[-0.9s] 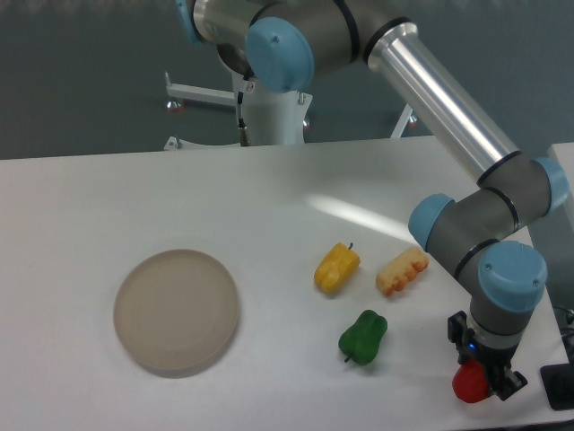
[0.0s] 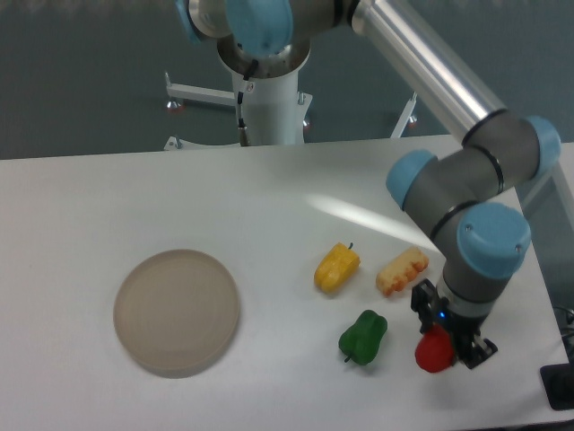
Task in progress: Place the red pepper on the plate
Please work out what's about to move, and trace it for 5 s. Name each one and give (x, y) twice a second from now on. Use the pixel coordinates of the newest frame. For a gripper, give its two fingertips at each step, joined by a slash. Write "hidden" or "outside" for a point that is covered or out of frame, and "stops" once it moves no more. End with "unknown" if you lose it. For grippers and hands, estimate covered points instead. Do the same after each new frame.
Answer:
red pepper: (436, 348) (341, 290) (272, 297) (204, 303) (173, 306) (172, 306) (171, 307) (172, 307) stops
gripper: (452, 360)/(430, 337) (369, 298)/(346, 278) (247, 286)/(221, 273) (195, 307)/(169, 297) (186, 306)/(160, 295) (186, 307)/(161, 296) (187, 310)/(161, 298) (189, 310)/(160, 297) (195, 311)/(154, 293) (216, 304)/(169, 285) (334, 297)/(284, 282)

